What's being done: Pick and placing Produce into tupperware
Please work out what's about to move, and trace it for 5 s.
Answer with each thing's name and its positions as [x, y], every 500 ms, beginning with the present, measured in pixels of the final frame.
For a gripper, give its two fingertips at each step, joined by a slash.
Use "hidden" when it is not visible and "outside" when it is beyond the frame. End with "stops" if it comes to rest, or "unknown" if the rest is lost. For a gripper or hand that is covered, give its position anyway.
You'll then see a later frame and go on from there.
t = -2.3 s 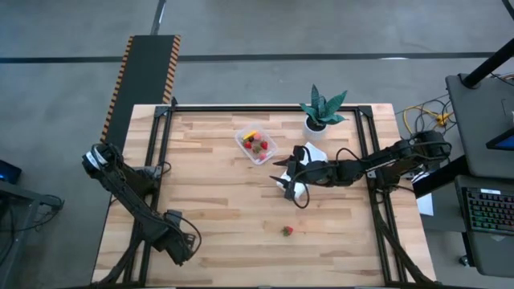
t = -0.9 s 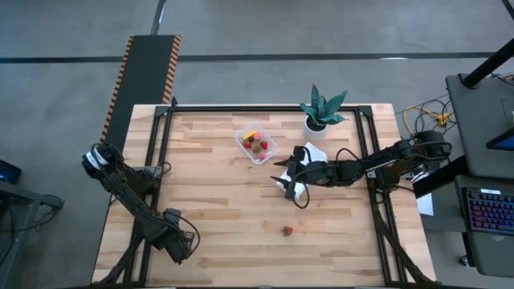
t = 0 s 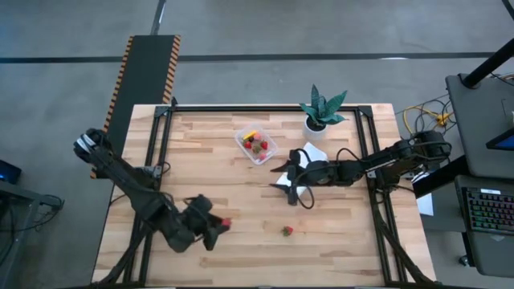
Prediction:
red strawberry: [226, 222] [251, 218] [259, 217] [263, 215] [265, 214] [266, 214] [267, 214] [266, 214] [266, 214] [267, 205] [270, 193]
robot's left gripper: [224, 222]/[227, 227] [252, 216]/[252, 224] [262, 213]/[262, 221] [265, 211]/[265, 219] [267, 208]/[267, 216] [268, 211]/[268, 219] [268, 209]/[269, 217] [268, 209]/[269, 217] [269, 204]/[270, 218] [260, 200]/[255, 219] [256, 194]/[253, 209]
robot's right gripper: [269, 183]/[270, 172] [271, 203]/[269, 190] [268, 222]/[266, 206] [268, 226]/[266, 211] [265, 222]/[265, 209] [264, 219]/[264, 209] [265, 219]/[264, 209] [265, 217]/[265, 211] [265, 217]/[264, 211] [266, 208]/[267, 201] [268, 196]/[269, 188]

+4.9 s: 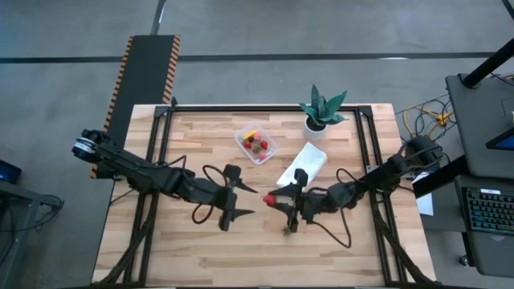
red strawberry: [269, 200] [272, 173] [267, 153] [262, 143] [259, 139] [258, 139] [258, 140] [260, 141] hidden [261, 142] [261, 142]
robot's left gripper: [258, 193]/[254, 211] [252, 191]/[251, 194] [234, 179]/[234, 181] [226, 176]/[227, 178] stops
robot's right gripper: [267, 203]/[268, 195] [272, 173]/[274, 166] [266, 162]/[268, 157] [266, 153]/[269, 149] [263, 150]/[266, 146] [266, 148]/[269, 144] [266, 150]/[269, 144] [266, 150]/[270, 142] [270, 168]/[272, 160] [285, 202]/[286, 192] [291, 238]/[287, 221]

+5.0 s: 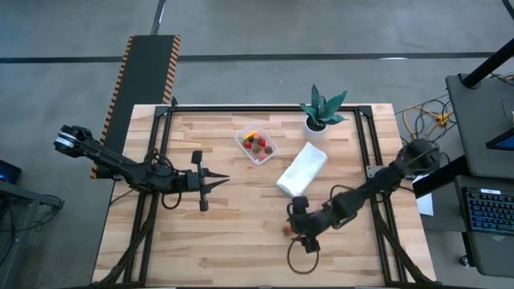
red strawberry: [288, 231] [288, 231] [287, 231] [283, 226] [265, 202] [258, 188] [257, 184] [258, 182] stops
robot's left gripper: [229, 177]/[230, 179] [229, 177]/[230, 179] [229, 177]/[230, 179] [229, 177]/[230, 179] [230, 178]/[230, 180] [229, 185]/[228, 191] [244, 172]/[245, 182] [257, 173]/[257, 182] [262, 176]/[262, 183] stops
robot's right gripper: [291, 238]/[287, 221] [288, 239]/[285, 224] [288, 236]/[286, 226] [285, 229]/[284, 223] [262, 208]/[263, 202] [257, 190]/[258, 184] [255, 187]/[257, 180] [255, 185]/[256, 178] stops

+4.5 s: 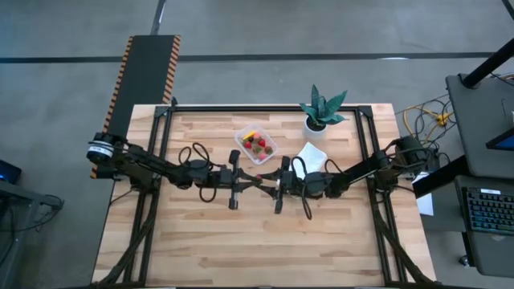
red strawberry: [258, 180] [258, 179] [258, 179] [258, 176] [260, 157] [259, 142] hidden hidden hidden hidden hidden
robot's left gripper: [262, 181]/[262, 181] [262, 180]/[262, 180] [262, 180]/[262, 180] [262, 182]/[262, 182] [263, 160]/[263, 160] [265, 139]/[265, 139] [262, 139]/[262, 139] [262, 143]/[262, 143] [263, 140]/[263, 140] [261, 140]/[261, 140] [259, 142]/[259, 142]
robot's right gripper: [255, 184]/[256, 178] [255, 186]/[257, 175] [254, 189]/[257, 173] [254, 189]/[258, 171] [264, 181]/[268, 162] [280, 171]/[285, 153] [294, 176]/[294, 158] [299, 174]/[300, 155] stops

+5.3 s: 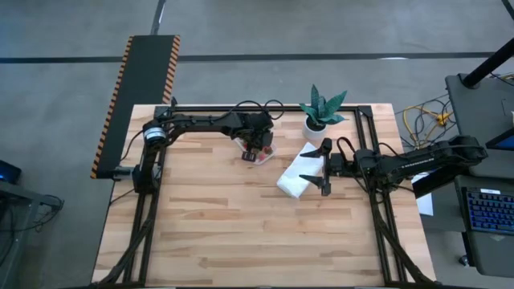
robot's left gripper: [260, 143]/[260, 143] [259, 145]/[259, 145] [259, 145]/[259, 145] [260, 143]/[258, 147] [265, 140]/[263, 145] [257, 160]/[256, 166] [231, 157]/[231, 163] [215, 157]/[215, 163] [205, 161]/[205, 167] [202, 171]/[201, 177] [203, 173]/[202, 179]
robot's right gripper: [299, 174]/[300, 156] [299, 174]/[300, 156] [299, 174]/[300, 156] [299, 175]/[300, 156] [299, 175]/[299, 157] [301, 177]/[302, 158] [313, 174]/[313, 155] [320, 170]/[322, 151] [324, 171]/[326, 152] [329, 171]/[331, 152] [327, 177]/[327, 159]

